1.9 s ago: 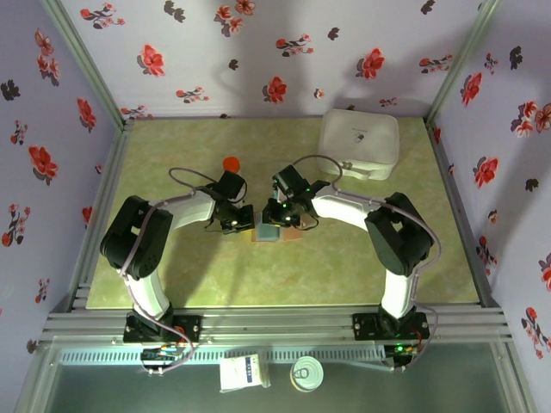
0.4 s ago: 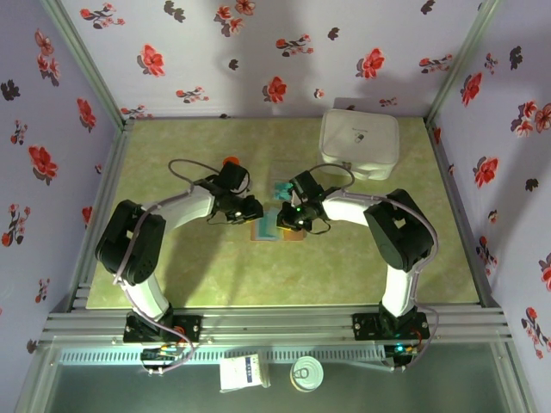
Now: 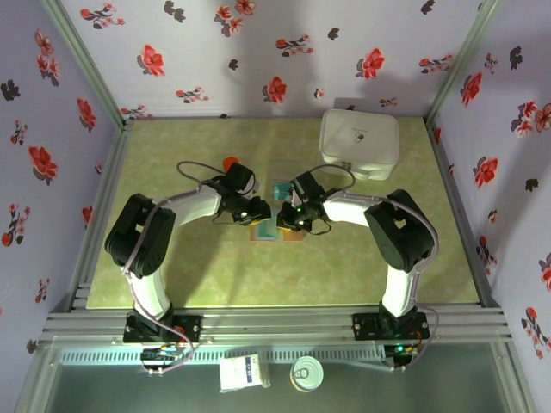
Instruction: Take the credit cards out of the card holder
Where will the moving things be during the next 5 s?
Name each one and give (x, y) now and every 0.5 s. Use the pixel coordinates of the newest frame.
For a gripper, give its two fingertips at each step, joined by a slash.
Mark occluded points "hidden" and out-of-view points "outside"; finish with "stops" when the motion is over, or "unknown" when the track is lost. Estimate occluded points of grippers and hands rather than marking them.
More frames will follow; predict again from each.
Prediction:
robot's left gripper: (262, 218)/(269, 216) (269, 218)/(275, 216) (283, 217)/(295, 214) (286, 219)/(299, 216) (265, 208)/(275, 206) (258, 218)/(262, 217) (259, 221)/(262, 220) (259, 221)/(261, 220) (259, 221)/(261, 220) (259, 218)/(260, 218) (265, 218)/(265, 218)
robot's right gripper: (277, 226)/(279, 226) (278, 222)/(283, 224) (299, 219)/(306, 221) (303, 218)/(309, 220) (282, 213)/(288, 214) (268, 217)/(273, 218) (272, 219)/(276, 221) (270, 222)/(274, 223) (272, 222)/(277, 224) (276, 215)/(281, 216) (277, 216)/(282, 218)

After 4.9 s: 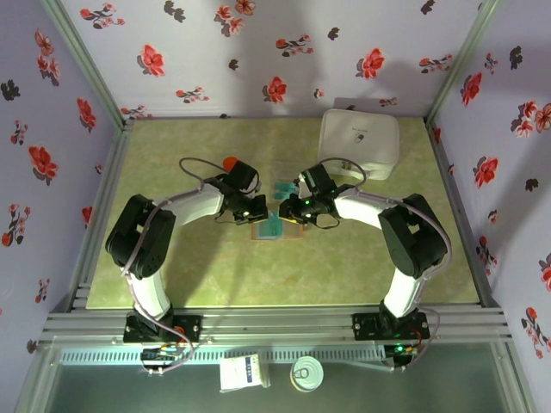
teal credit card: (271, 225) (272, 225) (272, 225) (276, 222) (290, 213) (292, 186) (290, 182) (289, 186) stops
robot's left gripper: (266, 216)/(266, 216) (265, 221)/(265, 221) (264, 221)/(264, 221) (264, 221)/(264, 221) (264, 220)/(264, 220) (251, 219)/(251, 218) (241, 224)/(241, 224) (238, 222)/(238, 222) (238, 222)/(238, 222) (244, 221)/(244, 221) (254, 223)/(254, 223)
robot's right gripper: (278, 216)/(283, 218) (278, 222)/(283, 224) (275, 220)/(277, 222) (280, 220)/(281, 220) (292, 213)/(292, 213) (296, 183)/(296, 182) (289, 178)/(289, 178) (288, 184)/(288, 183) (288, 186)/(289, 180) (291, 178)/(295, 173) (272, 204)/(278, 203)

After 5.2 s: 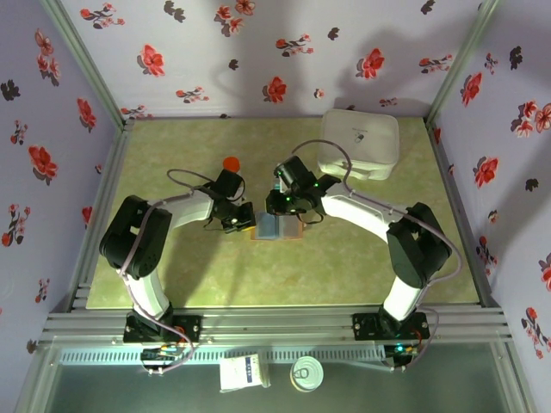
robot's left gripper: (254, 224)/(254, 224) (254, 225)/(254, 225) (253, 225)/(253, 225) (253, 225)/(253, 225) (252, 221)/(253, 221) (261, 216)/(269, 213) (267, 216)/(274, 213) (281, 213)/(291, 209) (287, 220)/(299, 216) (287, 223)/(299, 220) (280, 215)/(292, 211)
robot's right gripper: (268, 208)/(274, 208) (265, 220)/(273, 221) (265, 226)/(271, 227) (275, 224)/(279, 226) (277, 225)/(279, 226) (276, 226)/(279, 226) (277, 221)/(283, 223) (297, 217)/(305, 219) (301, 210)/(309, 212) (303, 208)/(311, 210) (297, 206)/(304, 209)

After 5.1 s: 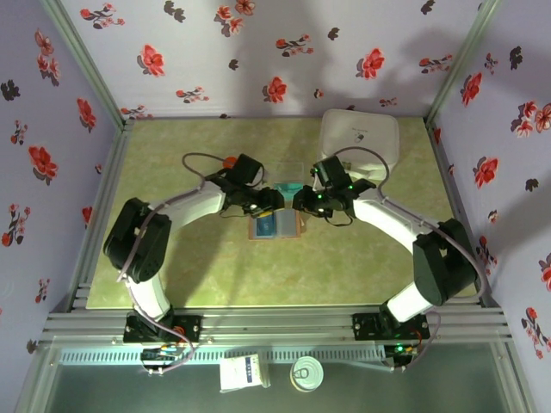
blue credit card: (266, 224) (266, 224) (266, 224) (267, 224) (269, 224) (270, 224) (270, 224) (270, 224) (270, 224) (274, 222) (283, 219)
robot's left gripper: (272, 209)/(283, 205) (253, 217)/(259, 214) (254, 221)/(257, 220) (254, 221)/(257, 220) (254, 221)/(256, 220) (262, 217)/(262, 217) (264, 220)/(264, 220) stops
robot's right gripper: (293, 206)/(300, 209) (270, 214)/(276, 216) (268, 219)/(273, 221) (269, 221)/(273, 223) (273, 221)/(277, 222) (276, 216)/(280, 217) (274, 216)/(279, 218) (274, 220)/(278, 222) (273, 221)/(276, 223) (275, 219)/(276, 220) (286, 216)/(286, 216)

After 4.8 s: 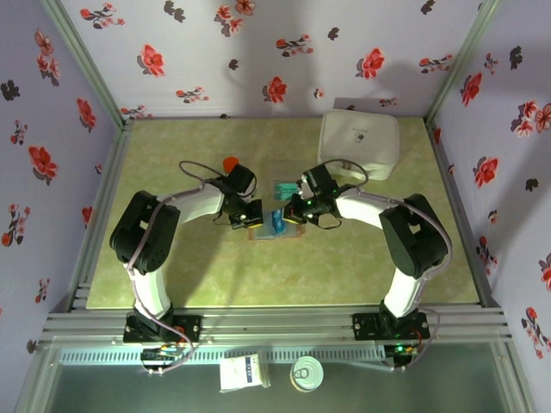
blue credit card: (278, 221) (287, 205) (291, 182) (291, 173) (289, 175) stops
robot's left gripper: (260, 222)/(260, 222) (259, 220)/(260, 220) (248, 220)/(250, 219) (240, 222)/(242, 221) (237, 221)/(239, 220) (236, 222)/(238, 222) (236, 223)/(238, 222) (236, 223)/(239, 222) (237, 222)/(240, 222) (242, 218)/(245, 217) (246, 223)/(249, 222)
robot's right gripper: (282, 218)/(283, 218) (288, 203)/(289, 203) (293, 178)/(293, 178) (292, 167)/(292, 166) (287, 174)/(287, 174) (289, 182)/(289, 180) (290, 171)/(291, 168) (291, 176)/(291, 175) (290, 165)/(292, 161) (282, 192)/(289, 190) (283, 202)/(295, 202)

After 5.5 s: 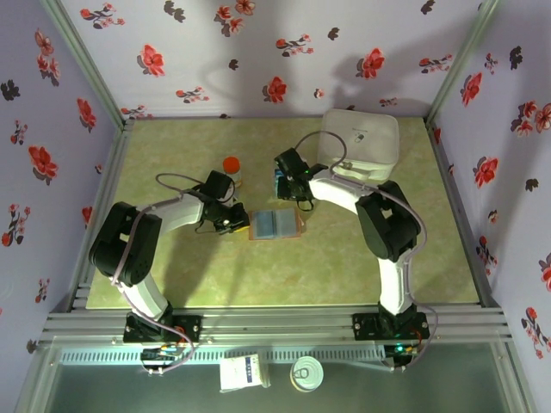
robot's left gripper: (246, 225)/(248, 224) (248, 227)/(248, 226) (252, 222)/(252, 221) (250, 225)/(250, 225) (249, 225)/(250, 225) (249, 225)/(249, 225) (248, 225)/(248, 225) (247, 224)/(247, 224) (249, 212)/(253, 210) (256, 216)/(263, 213) (262, 216)/(266, 214)
robot's right gripper: (282, 192)/(292, 193) (270, 211)/(277, 213) (263, 220)/(268, 221) (263, 222)/(268, 224) (267, 222)/(271, 223) (266, 222)/(269, 223) (265, 224)/(268, 225) (270, 224)/(274, 225) stops

